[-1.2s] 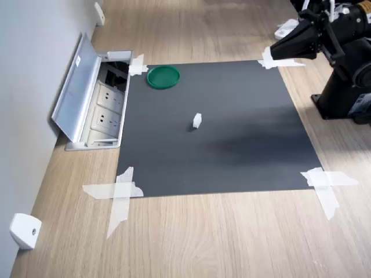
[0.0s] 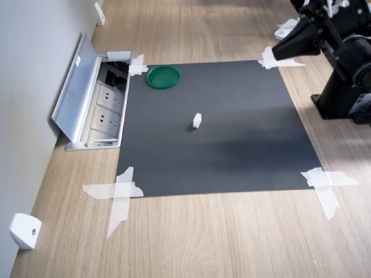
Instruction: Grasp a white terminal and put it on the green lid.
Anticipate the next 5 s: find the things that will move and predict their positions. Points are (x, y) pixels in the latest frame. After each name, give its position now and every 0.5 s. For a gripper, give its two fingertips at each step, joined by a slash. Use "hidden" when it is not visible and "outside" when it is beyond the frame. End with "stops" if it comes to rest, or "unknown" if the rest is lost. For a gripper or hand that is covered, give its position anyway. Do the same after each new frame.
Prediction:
white terminal: (197, 120) (197, 120) (197, 120) (197, 120) (197, 120) (197, 120) (197, 120) (197, 120) (197, 120) (186, 108) (158, 42)
black robot gripper: (273, 54)/(277, 60) (252, 55)/(257, 60) (232, 56)/(238, 61) (213, 62)/(224, 67) (197, 76)/(218, 82) (181, 89)/(212, 98) (182, 104)/(210, 112) (183, 119)/(208, 127) (186, 124)/(206, 131) (181, 112)/(191, 116) (154, 46)/(161, 50)

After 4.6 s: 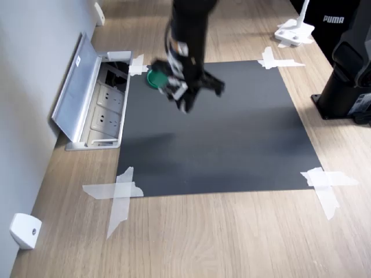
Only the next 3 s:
white terminal: (184, 105) (151, 27) (156, 42) (161, 57) (166, 72) stops
black robot gripper: (180, 109)/(187, 112) (148, 31)/(155, 34) (152, 44)/(159, 48) (156, 57)/(164, 63) (159, 70)/(169, 77) (145, 21)/(155, 32) outside

